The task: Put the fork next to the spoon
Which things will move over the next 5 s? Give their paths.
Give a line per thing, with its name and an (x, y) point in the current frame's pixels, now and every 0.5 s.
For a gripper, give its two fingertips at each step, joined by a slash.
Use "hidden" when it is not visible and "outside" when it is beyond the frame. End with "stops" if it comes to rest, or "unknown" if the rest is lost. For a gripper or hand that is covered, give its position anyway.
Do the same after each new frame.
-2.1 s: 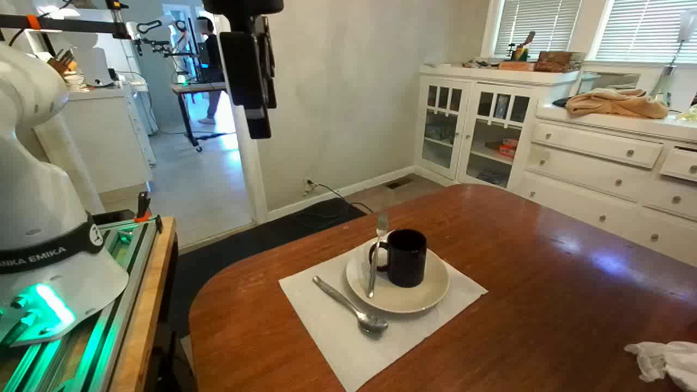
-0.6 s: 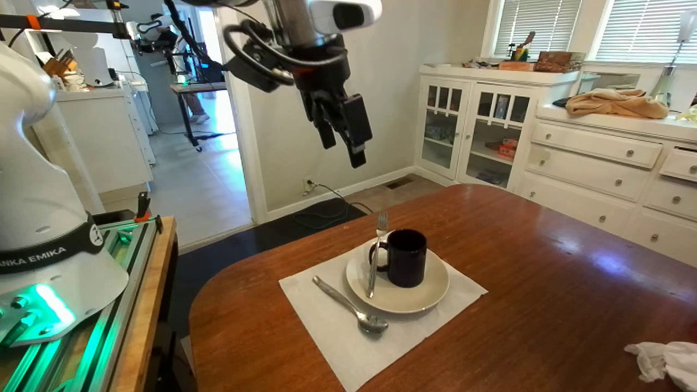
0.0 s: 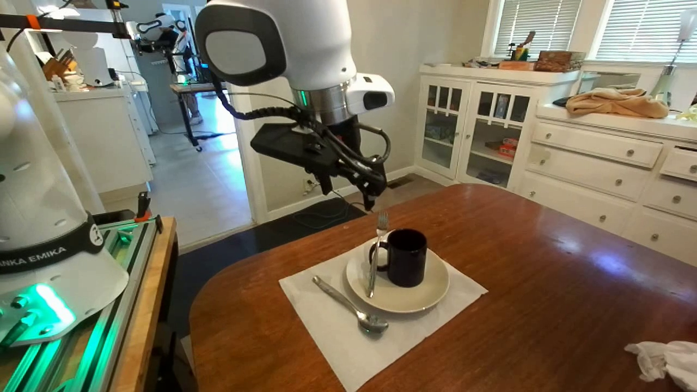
gripper: (368, 208)/(329, 194) (379, 225)/(337, 211) (372, 231)/(328, 219) (365, 251)/(322, 239) (367, 252)/(325, 240) (366, 256)/(325, 243) (375, 265)/(335, 253) (377, 275)/(345, 266) (385, 276)/(353, 268) (385, 274)/(356, 267) (383, 271)/(360, 266)

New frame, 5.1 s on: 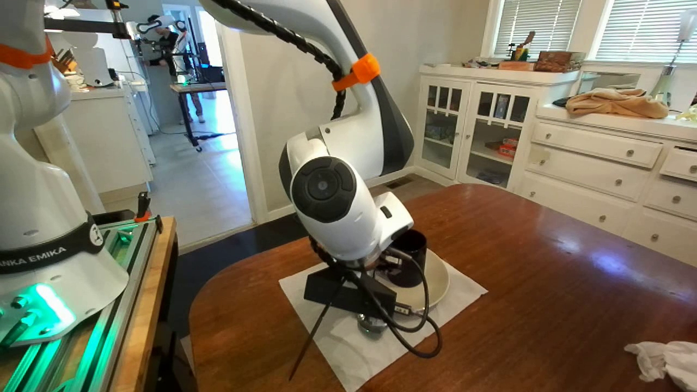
silver fork: hidden hidden hidden hidden (375, 216) (373, 230) (366, 249) (363, 253) (352, 281) (340, 311) (335, 317)
gripper: (381, 270)/(362, 266) (378, 268)/(371, 267) (373, 257)/(366, 255) (363, 245)/(356, 242) (362, 237)/(357, 232) (355, 245)/(353, 238) (336, 262)/(337, 255) (334, 256)/(336, 249) (335, 283)/(339, 276) (316, 309)/(322, 303) (317, 304)/(323, 298)

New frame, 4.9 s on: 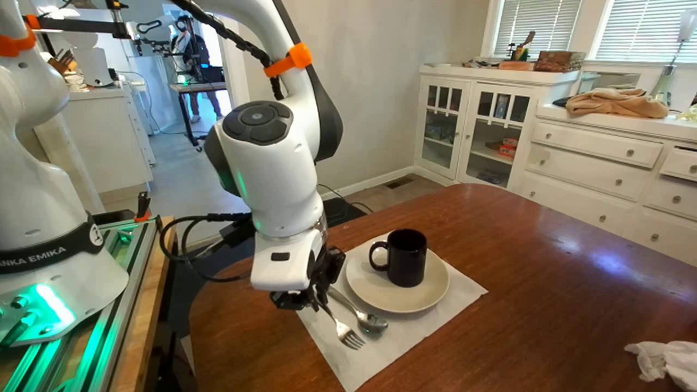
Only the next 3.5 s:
silver fork: (334, 318) (337, 316) (339, 324) (341, 332) stops
gripper: (315, 306)/(321, 301) (321, 304)/(327, 299) (325, 317)/(331, 312) (320, 322)/(338, 307) (300, 328)/(334, 292) (290, 303)/(315, 265) (322, 289)/(328, 252) (329, 283)/(331, 247)

